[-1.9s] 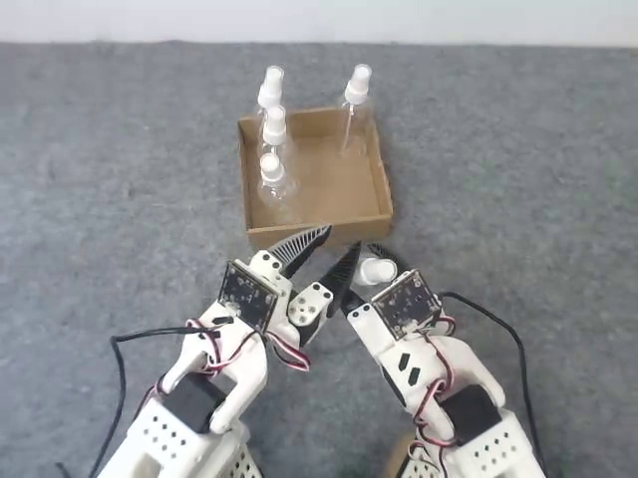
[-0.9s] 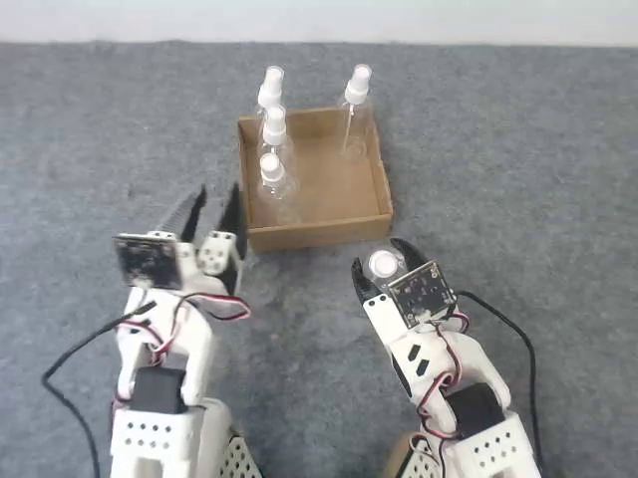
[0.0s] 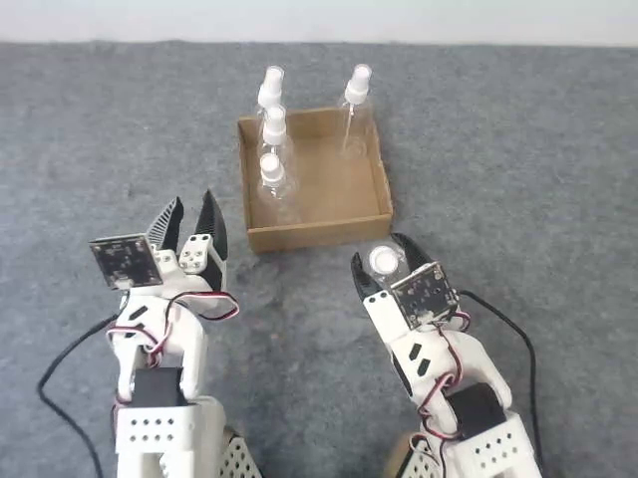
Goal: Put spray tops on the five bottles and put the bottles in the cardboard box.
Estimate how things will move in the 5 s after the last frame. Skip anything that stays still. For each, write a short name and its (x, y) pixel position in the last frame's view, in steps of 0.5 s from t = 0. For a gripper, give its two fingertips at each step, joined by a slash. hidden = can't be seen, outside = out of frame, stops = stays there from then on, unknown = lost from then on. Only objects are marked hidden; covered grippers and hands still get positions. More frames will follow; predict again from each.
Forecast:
clear spray bottle with white top: (384, 263) (403, 235) (370, 174) (364, 171) (359, 167) (353, 163) (356, 168) (359, 170) (361, 170) stops
left gripper: (178, 196)/(208, 189) (176, 194)/(207, 187) (159, 193)/(189, 185) stops
right gripper: (356, 252)/(392, 233) (367, 217)/(411, 195) (336, 160)/(380, 138) (334, 157)/(378, 140) (333, 154)/(376, 141) (331, 151)/(374, 142) (335, 154)/(376, 146) (337, 159)/(377, 150) (338, 164)/(378, 155) (341, 171)/(379, 162) (348, 177)/(378, 169)

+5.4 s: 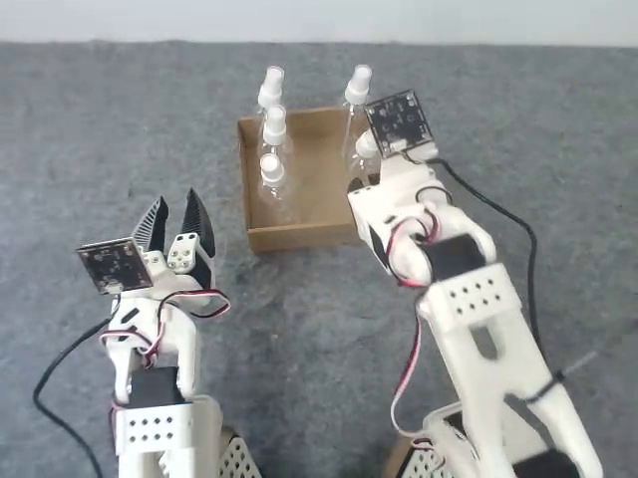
left gripper: (161, 196)/(191, 188) (161, 196)/(191, 188) (161, 196)/(191, 188) (155, 193)/(185, 184) (155, 198)/(186, 189) (157, 199)/(187, 190) (157, 199)/(187, 190) (166, 217)/(196, 209) (188, 263)/(216, 256) (196, 304)/(223, 298) (196, 304)/(223, 298)
right gripper: (355, 178)/(374, 173) (364, 181)/(380, 177) (370, 178)/(384, 175) (369, 176)/(383, 173) (371, 180)/(385, 176) (389, 194)/(403, 190) (439, 204)/(454, 203) (464, 242)/(477, 243) (455, 306)/(469, 306) (461, 342)/(474, 344) (461, 342)/(474, 344)

